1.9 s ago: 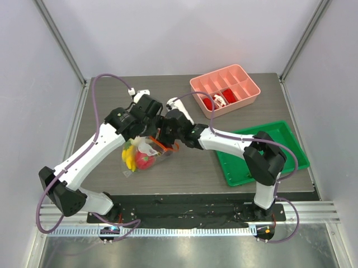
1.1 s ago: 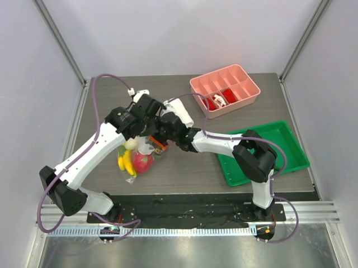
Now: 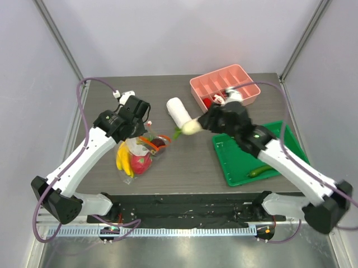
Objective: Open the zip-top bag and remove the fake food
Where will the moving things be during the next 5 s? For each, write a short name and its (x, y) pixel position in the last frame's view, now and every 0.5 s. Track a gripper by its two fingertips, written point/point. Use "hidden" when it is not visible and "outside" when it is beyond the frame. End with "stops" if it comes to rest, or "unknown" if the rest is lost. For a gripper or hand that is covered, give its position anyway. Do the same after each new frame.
white radish with green leaves: (190, 128) (238, 142) (246, 155) (249, 161) (251, 164) stops
dark red apple: (158, 145) (158, 145) (158, 146) (159, 148) (160, 149) (161, 149) (161, 150) (164, 148) (179, 130) (227, 146) (239, 151)
robot's left gripper: (139, 131)/(139, 131) (140, 136)/(140, 136) (143, 136)/(143, 136) (144, 135)/(144, 135) (145, 134)/(145, 134) (148, 133)/(148, 133) (150, 134)/(150, 134) (150, 138)/(150, 138) stops
robot's right gripper: (200, 119)/(210, 121) (247, 142)/(257, 146) (244, 150)/(262, 159) (196, 127)/(212, 132) (154, 141)/(165, 144) (154, 146)/(169, 149) (154, 154)/(170, 157) (154, 151)/(169, 151) (172, 131)/(187, 133) (238, 141)/(252, 149) (233, 152)/(250, 158)

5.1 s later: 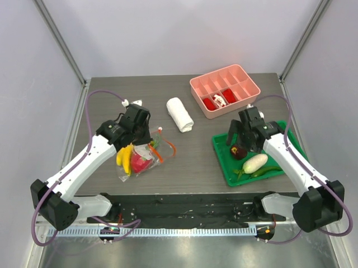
clear zip-top bag with orange zipper: (144, 154) (144, 154) (143, 155) (141, 156) (143, 158) (144, 160) (146, 162) (152, 151) (158, 140) (154, 137) (148, 134)
dark red apple: (239, 151) (229, 151) stops
pink dragon fruit: (142, 159) (142, 159) (142, 159) (141, 159) (146, 158) (152, 156) (157, 155) (160, 144) (160, 135) (154, 130) (148, 127)
yellow banana bunch: (124, 158) (124, 158) (124, 158) (123, 159) (129, 163) (134, 167) (140, 171) (149, 164) (159, 155) (156, 149) (147, 145)
robot's left gripper: (149, 139)/(149, 139) (149, 139)/(149, 139) (149, 138)/(149, 137) (149, 138)/(149, 138) (149, 137)/(149, 137) (147, 137)/(147, 137) (146, 137)/(146, 137) (140, 139)/(141, 139) (139, 139)/(139, 139) (132, 136)/(132, 136) (137, 134)/(137, 134)
robot's right gripper: (228, 144)/(247, 150) (166, 140)/(181, 141) (151, 149)/(160, 151) (149, 144)/(157, 147) (147, 141)/(153, 144) (150, 144)/(150, 144) (147, 135)/(147, 135) (153, 124)/(153, 124) (150, 126)/(150, 126) (149, 112)/(149, 112) (141, 106)/(141, 106)

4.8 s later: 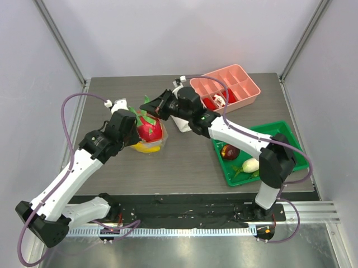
clear zip-top bag with orange zipper: (148, 134) (147, 134) (148, 134) (148, 130) (148, 141) (150, 142) (152, 140) (145, 137) (141, 138) (148, 144) (150, 147)
pink dragon fruit: (148, 127) (146, 127) (150, 130) (152, 127) (156, 134) (156, 134) (158, 134) (162, 139) (182, 125) (251, 131) (256, 146)
yellow banana bunch: (145, 145) (149, 145) (151, 146) (147, 137) (142, 150) (144, 151) (146, 150) (143, 149) (137, 149) (145, 150) (146, 153)
robot's left gripper: (137, 135)/(137, 135) (131, 140)/(131, 140) (129, 138)/(129, 138) (135, 129)/(135, 129) (132, 127)/(132, 127) (131, 139)/(142, 133) (138, 138)/(142, 136) (139, 133)/(139, 133) (131, 126)/(131, 126) (136, 132)/(136, 132) (139, 136)/(139, 136)
robot's right gripper: (141, 108)/(141, 108) (140, 108)/(140, 108) (151, 110)/(151, 110) (142, 109)/(142, 109) (147, 116)/(147, 116) (147, 116)/(147, 116) (152, 114)/(152, 114) (157, 113)/(157, 113) (170, 102)/(170, 102) (244, 115)/(244, 115) (257, 136)/(272, 143)

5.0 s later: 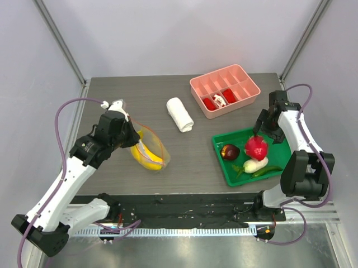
clear zip-top bag with orange zipper: (150, 147) (151, 147) (152, 147) (153, 148) (151, 151) (152, 155) (151, 156) (152, 158) (158, 167) (153, 171) (159, 162)
pink dragon fruit: (256, 147) (250, 143) stops
yellow banana bunch: (146, 154) (147, 154) (148, 154) (149, 156) (147, 160) (149, 163) (147, 165) (148, 165) (155, 176) (151, 179) (153, 170)
robot's left gripper: (139, 136)/(139, 136) (142, 136)/(142, 136) (145, 134)/(145, 134) (148, 133)/(148, 133) (146, 136)/(146, 136) (152, 138)/(152, 138) (153, 137)/(153, 137) (165, 131)/(165, 131) (158, 150)/(158, 150) (140, 147)/(147, 145) (135, 177)/(135, 177)
robot's right gripper: (257, 136)/(273, 143) (184, 114)/(192, 113) (149, 128)/(149, 128) (153, 137)/(153, 137) (152, 143)/(152, 143) (148, 153)/(154, 152) (148, 160)/(159, 156) (156, 156)/(170, 151) (155, 171)/(170, 164) (151, 175)/(165, 170) (153, 165)/(166, 163)

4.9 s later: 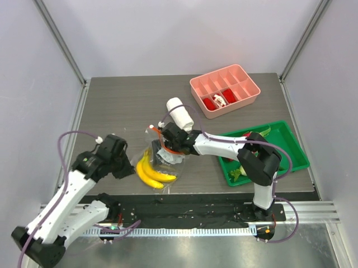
clear zip-top bag with orange zipper: (159, 161) (161, 162) (161, 164) (157, 163) (158, 162) (176, 156) (176, 155) (178, 157) (178, 157) (175, 154) (174, 153)
yellow banana bunch: (152, 170) (154, 170) (155, 172) (153, 170) (154, 169) (168, 165) (164, 163) (167, 166) (167, 165) (169, 162) (176, 151)
robot's left gripper: (134, 171)/(134, 171) (142, 176)/(142, 175) (144, 175)/(144, 175) (131, 172)/(135, 169) (123, 170)/(130, 163) (143, 157)/(150, 149) (148, 153)/(154, 146) (150, 145)/(154, 140) (151, 152)/(153, 148) (145, 150)/(145, 150) (135, 158)/(135, 158)
robot's right gripper: (154, 166)/(167, 163) (150, 168)/(160, 166) (147, 171)/(157, 169) (146, 168)/(156, 166) (152, 167)/(158, 165) (165, 164)/(170, 163) (161, 161)/(165, 161) (165, 164)/(168, 165) (164, 164)/(167, 164) (166, 161)/(170, 161) (174, 151)/(179, 150)

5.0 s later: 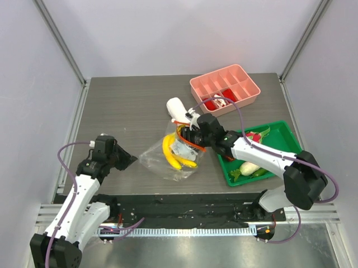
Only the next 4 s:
clear zip-top bag with orange zipper: (174, 153) (177, 153) (177, 153) (174, 153) (170, 160) (163, 162) (153, 155) (150, 152) (150, 152)
yellow banana bunch: (176, 151) (178, 148) (176, 148) (176, 146) (187, 136) (201, 115) (251, 131) (277, 148) (275, 154)
robot's left gripper: (135, 158)/(135, 158) (138, 162)/(143, 155) (147, 157)/(151, 145) (148, 150)/(148, 150) (135, 160)/(135, 160) (130, 154)/(130, 154) (115, 133)/(123, 129) (126, 122)/(146, 119) (141, 136)/(162, 133)
robot's right gripper: (174, 150)/(179, 150) (178, 144)/(183, 144) (174, 146)/(178, 147) (173, 145)/(176, 146) (185, 135)/(190, 136) (196, 114)/(202, 115) (243, 120)/(250, 123) (273, 141)/(280, 143) (262, 148)/(282, 152)

